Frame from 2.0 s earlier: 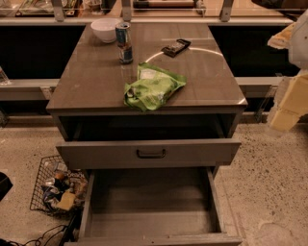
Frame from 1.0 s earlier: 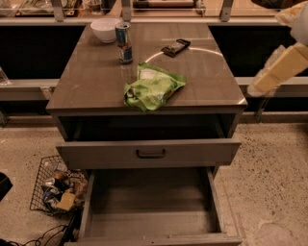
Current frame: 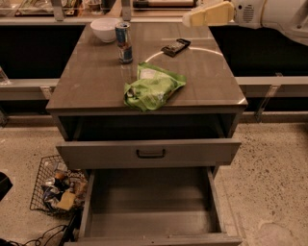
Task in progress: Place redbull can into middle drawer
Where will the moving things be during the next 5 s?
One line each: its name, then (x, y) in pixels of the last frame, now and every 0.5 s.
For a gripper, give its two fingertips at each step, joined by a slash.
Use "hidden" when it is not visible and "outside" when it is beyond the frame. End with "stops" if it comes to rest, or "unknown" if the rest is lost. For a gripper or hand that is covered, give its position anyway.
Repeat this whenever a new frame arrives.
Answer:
robot gripper: (184, 20)/(208, 0) (177, 22)/(200, 0) (154, 26)/(178, 0) (134, 31)/(159, 1) (123, 34)/(149, 5) (114, 37)/(141, 9) (111, 38)/(138, 13) (110, 40)/(135, 20) (110, 39)/(130, 25) (110, 39)/(126, 27) (111, 38)/(123, 29)

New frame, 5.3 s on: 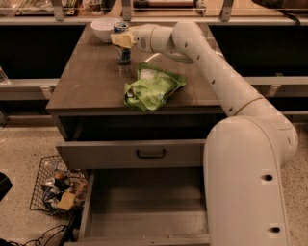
blue and silver Red Bull can: (122, 43) (124, 30) (126, 18) (123, 17) (110, 41) (98, 65) (97, 94) (103, 125) (109, 156) (110, 176) (111, 196)
robot gripper: (111, 38)/(120, 30) (112, 24)/(121, 19) (113, 10)/(122, 7) (108, 9)/(119, 6) (93, 35)/(108, 25) (77, 61)/(96, 44) (77, 92)/(96, 71) (85, 124)/(102, 103) (92, 156)/(108, 135) (94, 177)/(109, 156) (95, 198)/(110, 178)

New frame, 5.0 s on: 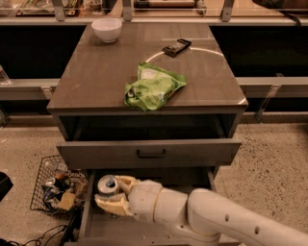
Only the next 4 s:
blue and silver Red Bull can: (111, 196) (113, 198) (115, 201) (111, 197) (106, 197) (107, 200) (112, 205) (113, 206) (114, 206)
robot gripper: (95, 198)/(110, 178) (98, 201)/(111, 182) (102, 204)/(113, 185) (98, 199)/(108, 183) (95, 198)/(104, 184) (96, 202)/(105, 188) (100, 207)/(109, 191) (101, 207)/(111, 192) (103, 208)/(112, 193)

